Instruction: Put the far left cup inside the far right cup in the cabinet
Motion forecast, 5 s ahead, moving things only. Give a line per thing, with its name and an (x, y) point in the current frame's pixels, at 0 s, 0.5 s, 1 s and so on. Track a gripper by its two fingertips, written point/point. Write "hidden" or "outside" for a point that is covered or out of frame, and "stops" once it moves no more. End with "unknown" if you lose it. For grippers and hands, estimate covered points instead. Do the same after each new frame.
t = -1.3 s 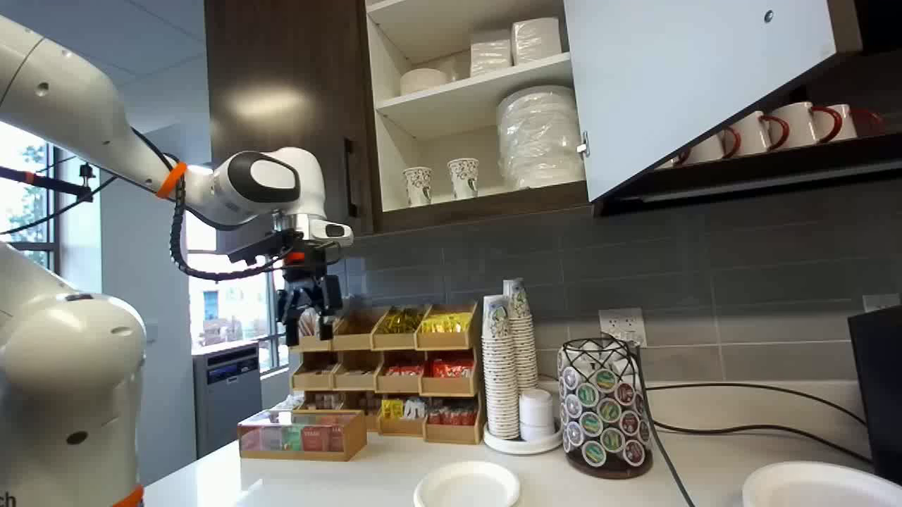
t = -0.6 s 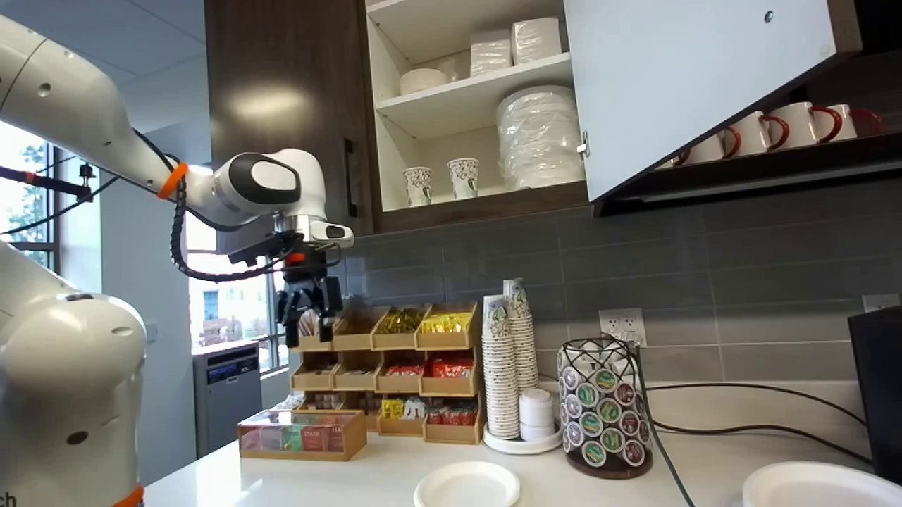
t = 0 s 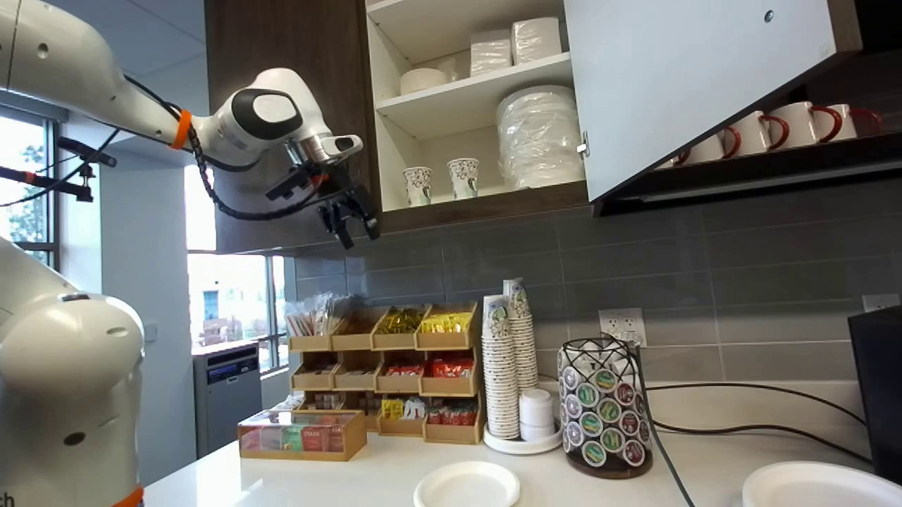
gripper: (377, 240)/(353, 250) (396, 174)/(379, 182) (400, 167)/(382, 175) (401, 161)/(384, 171) (410, 148)/(397, 159) (419, 143)/(408, 151) (422, 159)/(412, 161) (425, 158)/(418, 155) (424, 169)/(417, 163) (422, 177)/(418, 173) (422, 179)/(421, 178)

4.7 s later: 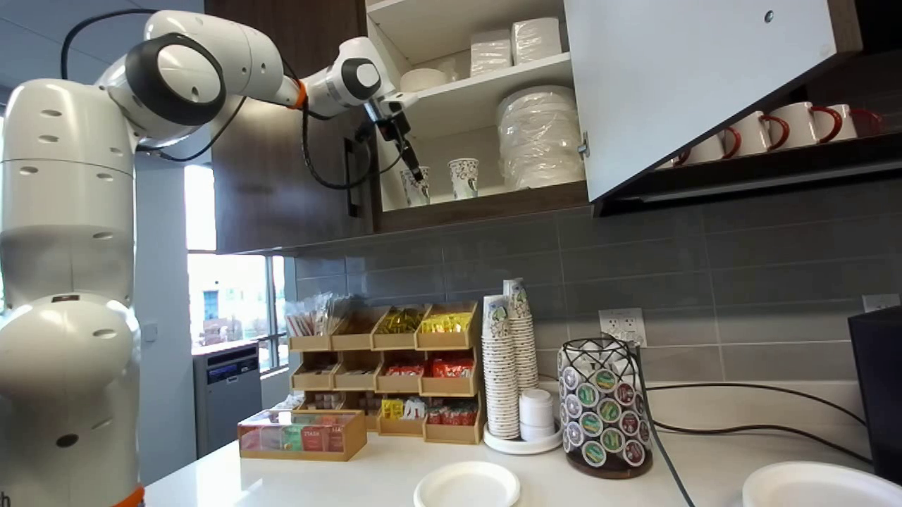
patterned paper cup: (416, 186) (414, 182) (408, 162) (406, 132) (427, 132) (444, 135) (451, 142) (452, 155) (454, 168) (457, 172) (462, 173)
gripper: (422, 180)/(419, 177) (420, 175)/(420, 174) (412, 153)/(412, 153) (411, 120)/(411, 119) (431, 118)/(430, 118) (447, 122)/(447, 122) (455, 126)/(455, 126) (453, 131)/(453, 131) (451, 136)/(450, 137) (452, 127)/(445, 131) (445, 104)/(436, 111)

